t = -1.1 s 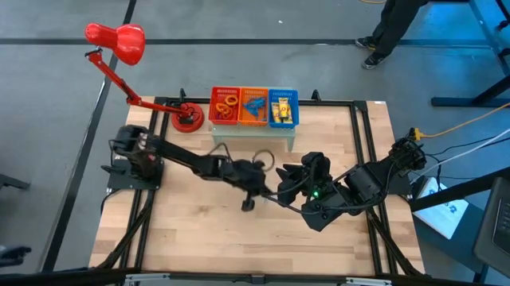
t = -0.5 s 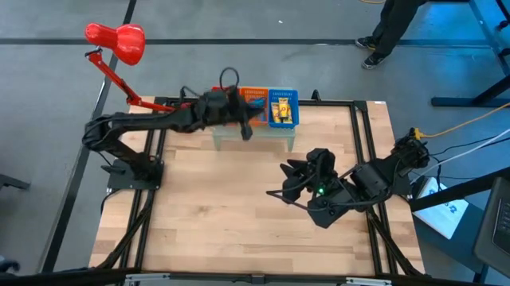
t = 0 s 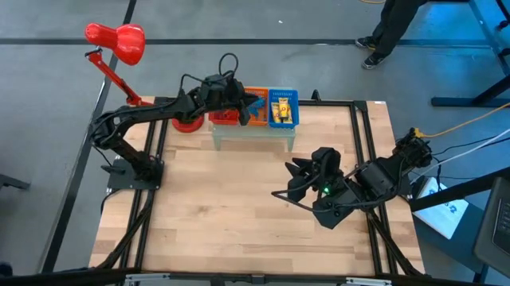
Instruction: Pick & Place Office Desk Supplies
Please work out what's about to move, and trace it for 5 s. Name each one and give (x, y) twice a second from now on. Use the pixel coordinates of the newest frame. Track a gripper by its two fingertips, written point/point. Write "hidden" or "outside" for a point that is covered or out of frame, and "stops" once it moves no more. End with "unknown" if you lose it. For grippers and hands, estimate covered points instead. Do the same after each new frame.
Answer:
small blue clip: (260, 102) (263, 114) stops
robot's left gripper: (255, 92)/(255, 92) (252, 86)/(256, 93) (234, 77)/(237, 86) (219, 102)/(220, 109) (206, 130)/(206, 136) (203, 144)/(205, 151) stops
robot's right gripper: (286, 163)/(293, 159) (293, 158)/(300, 154) (303, 157)/(309, 153) (311, 149)/(317, 146) (311, 146)/(317, 143) (310, 147)/(316, 144) (308, 150)/(314, 147) (278, 166)/(285, 161) (244, 162)/(245, 154) (266, 163)/(265, 154) (302, 170)/(300, 163)

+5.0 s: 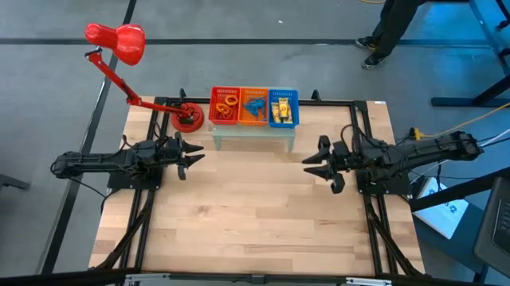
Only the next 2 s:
robot's right gripper: (302, 170)/(300, 163) (313, 174)/(311, 168) (315, 174)/(314, 167) (319, 170)/(319, 163) (321, 169)/(320, 162)

